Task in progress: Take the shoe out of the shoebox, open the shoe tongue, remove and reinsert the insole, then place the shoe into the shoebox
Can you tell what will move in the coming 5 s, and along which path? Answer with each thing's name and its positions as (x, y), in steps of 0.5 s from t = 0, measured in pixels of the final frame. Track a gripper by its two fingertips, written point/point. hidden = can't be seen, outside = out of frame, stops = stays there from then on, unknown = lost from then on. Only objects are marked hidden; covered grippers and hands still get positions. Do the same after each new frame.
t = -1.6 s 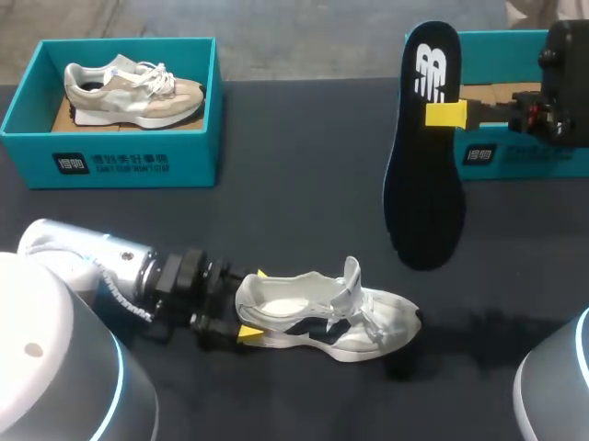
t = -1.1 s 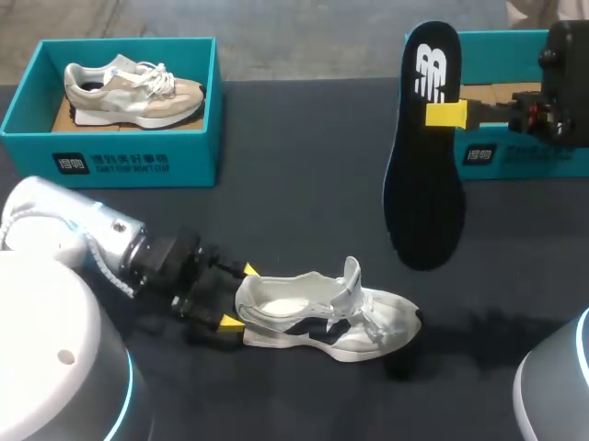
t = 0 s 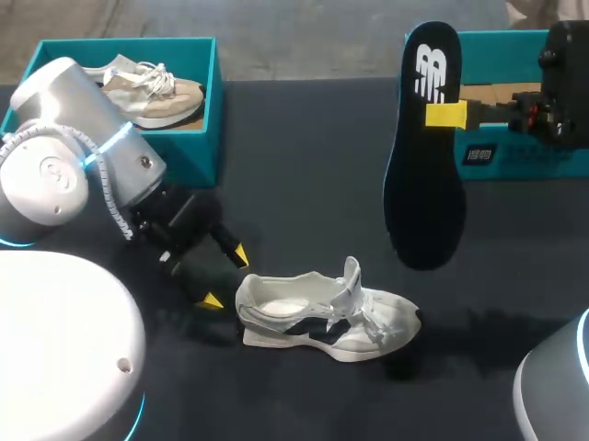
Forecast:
white sneaker with black side patch: (327, 317) (327, 317) (327, 317) (327, 317) (327, 317) (327, 317) (327, 317) (327, 317) (327, 317) (325, 316) (311, 311)
robot's left gripper: (242, 268)/(219, 306) (242, 272)/(221, 311) (244, 268)/(226, 310) (256, 268)/(236, 311) (277, 249)/(261, 294) (304, 253)/(294, 296) (319, 268)/(313, 305) (312, 275)/(309, 297) (302, 287)/(300, 303) (303, 287)/(303, 290) (296, 274)/(294, 277)

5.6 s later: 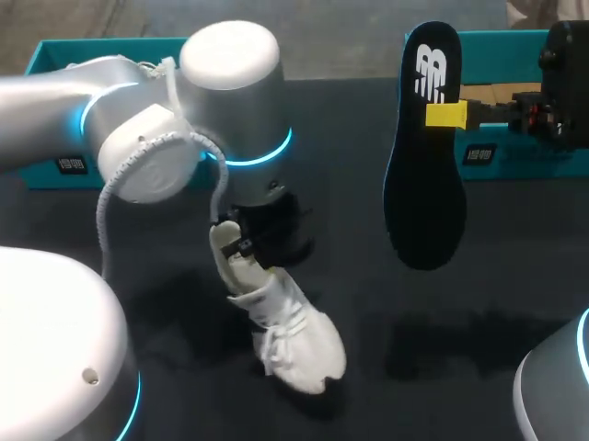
white sneaker with black side patch: (281, 311) (260, 314) (266, 332) (273, 349) (280, 367) (285, 365) stops
robot's left gripper: (277, 269)/(275, 271) (275, 271)/(271, 272) (282, 286)/(279, 286) (291, 315)/(288, 315) (296, 326)/(293, 326) (302, 328)/(298, 329) (325, 318)/(293, 326) (345, 275)/(296, 296) (329, 224)/(289, 255) (302, 187)/(277, 226) (283, 171)/(269, 207)

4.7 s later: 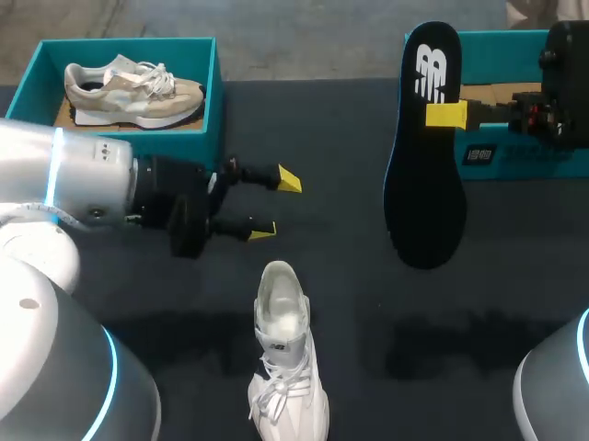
black and blue insole: (426, 150) (426, 150) (426, 150) (424, 154) (403, 143) (382, 131) (364, 129) (348, 137) (330, 133) (325, 138) (323, 145)
robot's left gripper: (298, 188)/(275, 227) (267, 161)/(261, 196) (255, 145)/(256, 181) (255, 143)/(257, 179) (248, 136)/(253, 168) (250, 128)/(256, 161) (251, 128)/(258, 161) (255, 127)/(263, 161) (262, 125)/(270, 159) (275, 123)/(282, 158) (283, 121)/(289, 157)
robot's right gripper: (426, 115)/(425, 115) (426, 115)/(425, 115) (426, 115)/(425, 115) (422, 118)/(422, 118) (396, 97)/(395, 97) (364, 86)/(363, 87) (361, 86)/(361, 87) (337, 97)/(337, 98) (320, 91)/(320, 92) (314, 97)/(314, 98) (315, 105)/(316, 106)

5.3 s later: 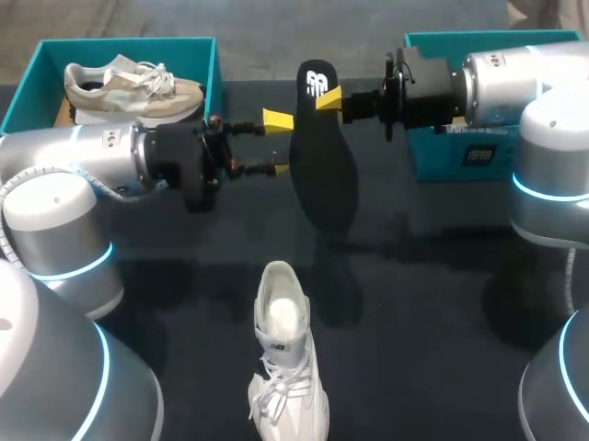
black and blue insole: (322, 150) (322, 150) (322, 150) (322, 148) (323, 146) (320, 146) (297, 155) (268, 163) (252, 159) (249, 153) (250, 138)
robot's left gripper: (292, 124)/(298, 156) (309, 135)/(310, 150) (313, 139)/(313, 149) (315, 136)/(316, 146) (316, 140)/(316, 143) (314, 140)/(314, 142) (288, 145)/(288, 148) (259, 152)/(259, 155) (249, 149)/(249, 153) (248, 144)/(248, 148) (241, 132)/(241, 136)
robot's right gripper: (316, 106)/(316, 107) (316, 106)/(316, 107) (316, 106)/(316, 107) (316, 106)/(316, 107) (316, 106)/(316, 107) (316, 95)/(319, 113) (322, 97)/(326, 139) stops

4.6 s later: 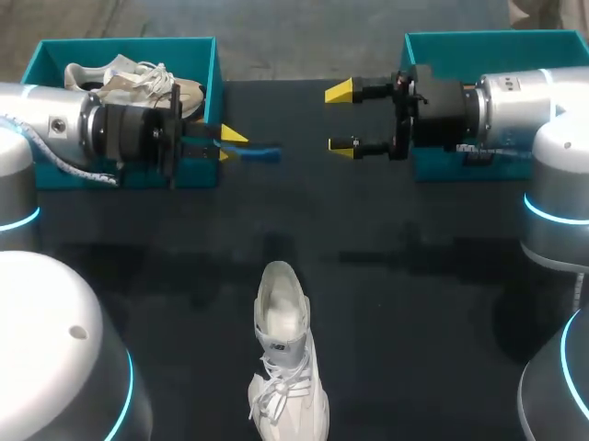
black and blue insole: (248, 152) (250, 135) (251, 130) (249, 131) (246, 131) (248, 138) (256, 155) (262, 169) (266, 172) stops
robot's left gripper: (246, 143)/(246, 147) (243, 133)/(243, 137) (244, 131)/(243, 134) (242, 125)/(241, 128) (240, 119)/(239, 119) (241, 129)/(240, 128) (250, 144)/(249, 142) (257, 154)/(256, 152) stops
robot's right gripper: (325, 100)/(329, 142) (325, 100)/(329, 142) (325, 100)/(329, 142) (325, 100)/(329, 142) (325, 100)/(329, 142) (325, 100)/(329, 142) (325, 100)/(329, 142) (325, 100)/(329, 142) (325, 101)/(329, 142) (323, 70)/(343, 117) (292, 36)/(332, 83)

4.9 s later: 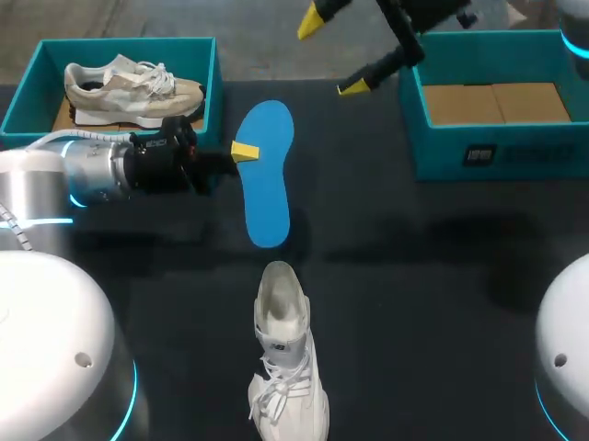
robot's right gripper: (300, 40)/(336, 88) (260, 42)/(317, 76) (230, 56)/(298, 70) (209, 83)/(277, 79) (209, 83)/(278, 78) (234, 80)/(303, 82) (251, 89)/(314, 102) (258, 88)/(308, 113) (276, 96)/(309, 130) (290, 114)/(307, 154) (296, 118)/(304, 161)

